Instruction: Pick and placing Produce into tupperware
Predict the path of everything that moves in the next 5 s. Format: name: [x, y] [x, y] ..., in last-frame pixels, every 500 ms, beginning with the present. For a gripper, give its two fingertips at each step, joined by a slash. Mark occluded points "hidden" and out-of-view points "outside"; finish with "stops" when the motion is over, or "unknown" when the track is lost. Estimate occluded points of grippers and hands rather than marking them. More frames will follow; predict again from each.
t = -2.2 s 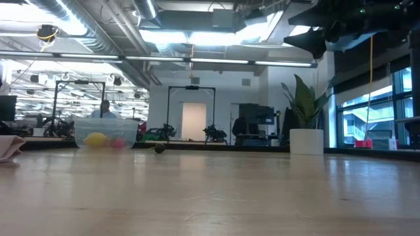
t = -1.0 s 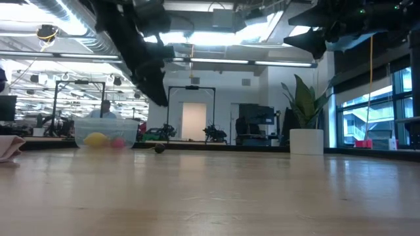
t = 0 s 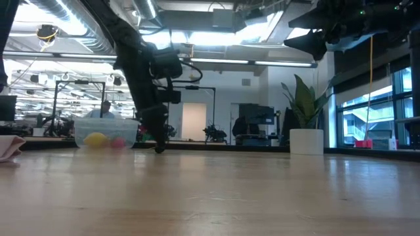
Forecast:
dark cherry with stem: [159, 148] [159, 148] [159, 148] [159, 148] [159, 148] [159, 148] [157, 97] [130, 84] [113, 112] [108, 138] [108, 142]
robot's left gripper: [159, 143]/[163, 147] [159, 145]/[164, 148] [157, 151]/[163, 154] [157, 153]/[161, 155] [157, 153]/[160, 154] [158, 154]/[160, 154] [165, 106]/[168, 107] [119, 80]/[125, 82] [114, 112]/[120, 114] [119, 111]/[125, 113] [159, 28]/[164, 25]
robot's right gripper: [288, 25]/[283, 43] [286, 28]/[283, 44] [286, 29]/[283, 45] [286, 29]/[283, 45] [286, 29]/[283, 45] [287, 29]/[283, 45] [287, 29]/[283, 45] [286, 29]/[283, 45] [286, 28]/[283, 44] [286, 28]/[283, 44] [280, 11]/[280, 25]

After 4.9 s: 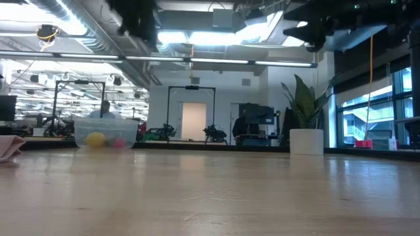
robot's left gripper: [154, 51]/[159, 50] outside outside [111, 33]/[114, 29] [107, 59]/[111, 55] [110, 66]/[114, 62] [114, 75]/[117, 71] stops
robot's right gripper: [282, 17]/[282, 32] [275, 8]/[282, 14] [310, 31]/[320, 36] [312, 55]/[317, 63] [315, 58]/[319, 68] [317, 57]/[322, 66] [317, 57]/[322, 67] [316, 77]/[320, 85] stops

